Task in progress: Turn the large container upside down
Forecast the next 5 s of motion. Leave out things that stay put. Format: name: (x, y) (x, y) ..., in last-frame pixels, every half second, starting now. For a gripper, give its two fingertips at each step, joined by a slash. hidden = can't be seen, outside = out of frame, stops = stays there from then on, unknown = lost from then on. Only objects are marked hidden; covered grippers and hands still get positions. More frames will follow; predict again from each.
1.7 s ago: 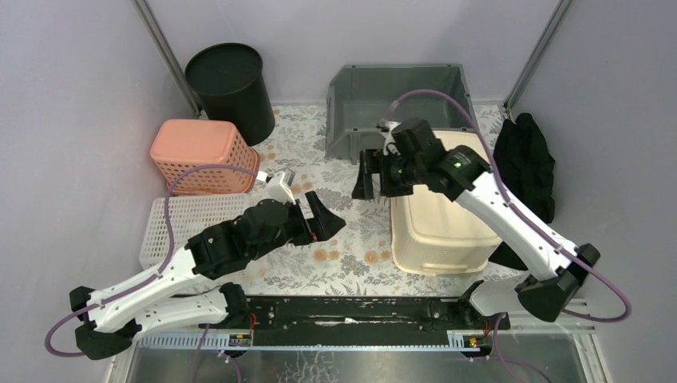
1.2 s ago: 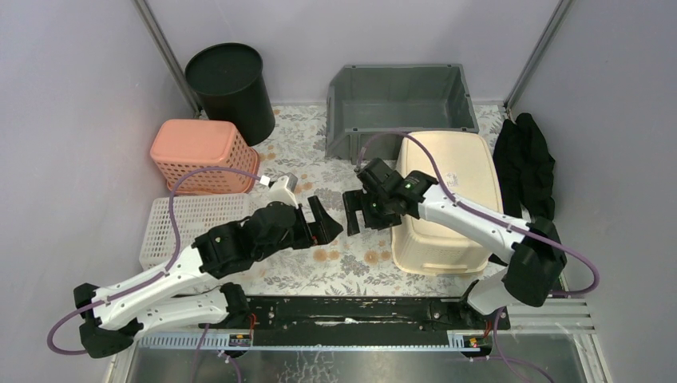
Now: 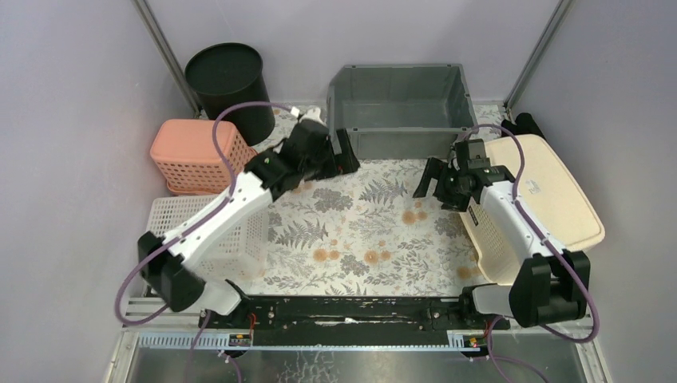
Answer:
large grey bin: (400, 111) (400, 111) (400, 111) (397, 112) (384, 119) (367, 131) (355, 144) (351, 149) (349, 152) (352, 150) (358, 143)
robot's left gripper: (326, 169)/(355, 162) (327, 134)/(352, 123) (303, 136)/(326, 124) (305, 145)/(327, 133) (298, 165)/(320, 152) (297, 192)/(320, 179) (289, 211)/(313, 199) (283, 225)/(308, 213) (284, 220)/(310, 209) stops
robot's right gripper: (415, 196)/(441, 206) (407, 184)/(432, 192) (404, 186)/(427, 194) (403, 186)/(425, 195) (399, 187)/(421, 195) (397, 141)/(421, 146) (412, 103)/(439, 105) (412, 122)/(434, 121) (409, 129)/(426, 129) (413, 131)/(423, 131) (417, 129)/(427, 128)

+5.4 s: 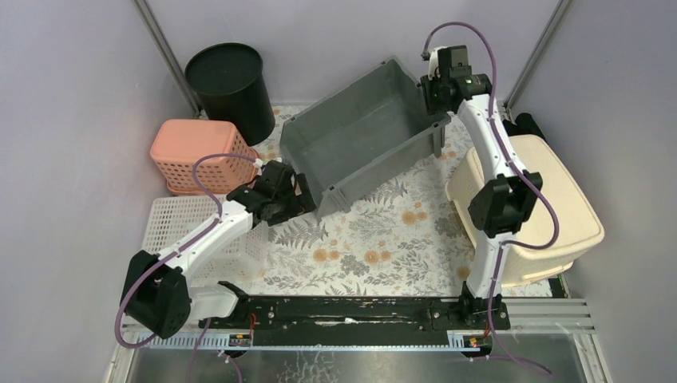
large grey bin: (363, 138) (383, 117) (385, 121) (365, 132) (358, 137) (364, 135) (376, 128) (369, 127) (358, 130) (353, 131) (352, 133)
robot's left gripper: (288, 217)/(314, 207) (288, 216)/(315, 206) (301, 172)/(328, 162) (303, 180)/(329, 170) (300, 210)/(326, 201) (322, 205)/(335, 200) (354, 187)/(367, 183) (357, 201)/(377, 196) (340, 216)/(360, 210) (324, 208)/(343, 203) (302, 183)/(319, 180)
robot's right gripper: (430, 110)/(439, 107) (439, 88)/(446, 86) (429, 84)/(436, 80) (401, 95)/(407, 90) (398, 96)/(404, 91) (394, 102)/(400, 96) (401, 104)/(407, 98) (358, 127)/(363, 119) (345, 139)/(349, 132) (340, 145)/(345, 137) (338, 154)/(343, 147)

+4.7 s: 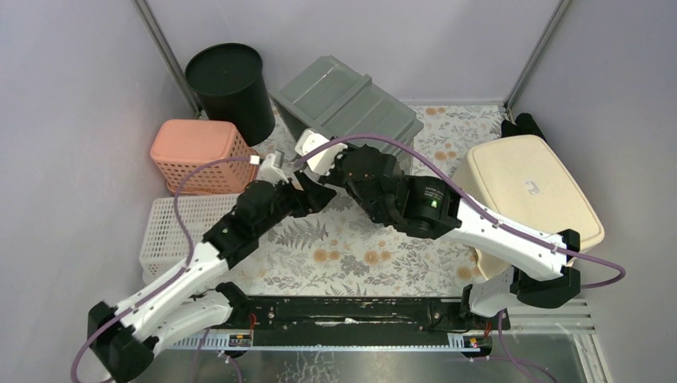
large grey bin: (351, 132) (353, 134) (355, 136) (356, 140) (357, 144) (358, 148) (358, 152) (355, 157) (354, 159) (353, 162) (360, 165)
robot's left gripper: (317, 193)/(334, 190) (301, 187)/(317, 182) (306, 189)/(307, 180) (308, 172)/(306, 162) (313, 166)/(313, 154) (318, 155)/(317, 144) (319, 155)/(317, 144) (320, 160)/(320, 148) (318, 168)/(320, 154) (319, 166)/(321, 152) (309, 184)/(310, 170)
robot's right gripper: (338, 147)/(343, 140) (340, 156)/(345, 149) (341, 161)/(345, 154) (343, 172)/(347, 167) (344, 179)/(347, 174) (343, 183)/(346, 178) (335, 191)/(348, 173) (331, 195)/(352, 169) (338, 192)/(362, 166) (346, 193)/(372, 168) (359, 198)/(386, 177)

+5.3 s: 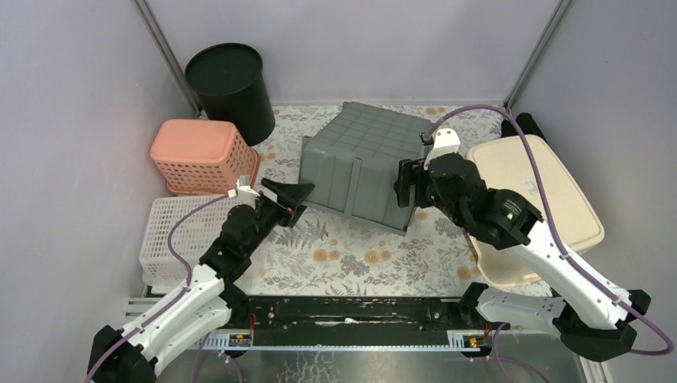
large grey bin: (366, 166) (374, 162) (379, 158) (384, 155) (390, 151) (396, 148) (401, 145) (401, 147) (395, 143) (372, 131) (348, 119)
robot's left gripper: (308, 199)/(312, 183) (316, 198)/(322, 182) (319, 192)/(324, 176) (324, 190)/(330, 174) (328, 189)/(336, 173) (328, 181)/(337, 166) (323, 172)/(340, 157) (309, 155)/(329, 141) (299, 165)/(321, 151) (296, 167)/(317, 154) (295, 170)/(317, 157)
robot's right gripper: (395, 184)/(424, 178) (386, 192)/(415, 185) (384, 192)/(413, 185) (380, 186)/(410, 180) (387, 185)/(417, 179) (391, 189)/(420, 183) (398, 207)/(426, 204) (399, 204)/(426, 201) (380, 195)/(404, 193) (330, 168)/(347, 169) (307, 126)/(324, 126)

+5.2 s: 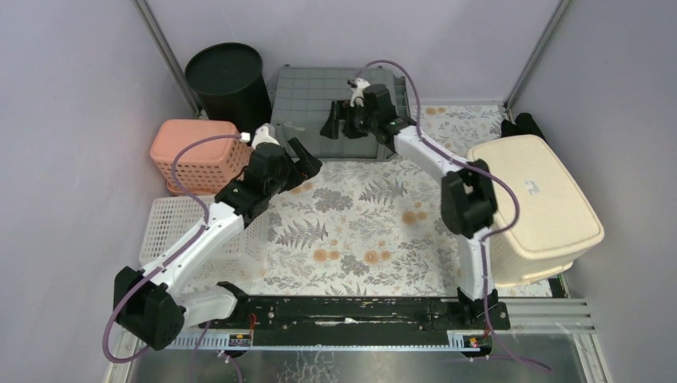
cream plastic basket: (524, 210) (531, 208) (537, 206) (538, 206) (534, 209) (525, 210) (523, 210) (505, 198) (468, 174) (460, 146) (460, 141)
robot's left gripper: (296, 174)/(318, 161) (304, 184)/(329, 173) (296, 186)/(323, 178) (281, 186)/(308, 181) (258, 188)/(287, 185) (280, 160)/(308, 158) (295, 169)/(321, 167) (302, 173)/(327, 170) (307, 172)/(332, 170) (310, 172)/(336, 171) (305, 172)/(331, 171)
robot's right gripper: (322, 132)/(342, 130) (398, 172)/(427, 171) (442, 171)/(469, 179) (427, 188)/(453, 194) (429, 181)/(457, 184) (450, 151)/(482, 162) (475, 156)/(492, 163) (473, 141)/(488, 148) (458, 100)/(465, 104) (451, 68)/(462, 75) (465, 77)/(487, 91)

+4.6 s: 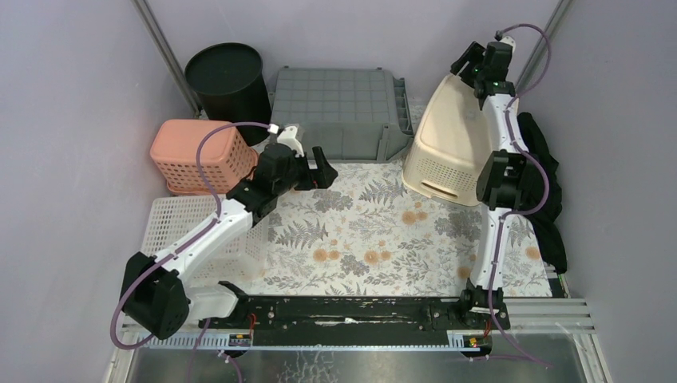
cream plastic basket: (460, 141) (460, 141) (460, 140) (463, 133) (465, 128) (465, 127) (467, 127) (474, 129) (483, 132) stops
robot's left gripper: (310, 172)/(335, 171) (304, 170)/(330, 169) (298, 169)/(325, 167) (296, 172)/(323, 170) (297, 173)/(324, 172) (298, 174)/(324, 173) (298, 174)/(325, 173) (297, 175)/(324, 173) (292, 186)/(319, 185) (264, 192)/(292, 191) (247, 189)/(276, 187)
robot's right gripper: (453, 66)/(469, 76) (462, 81)/(485, 94) (393, 161)/(415, 162) (442, 167)/(464, 177) (486, 170)/(507, 186) (442, 137)/(464, 147) (390, 121)/(411, 126) (411, 139)/(435, 145) (432, 163)/(458, 172) (437, 192)/(464, 198) (447, 200)/(475, 208)

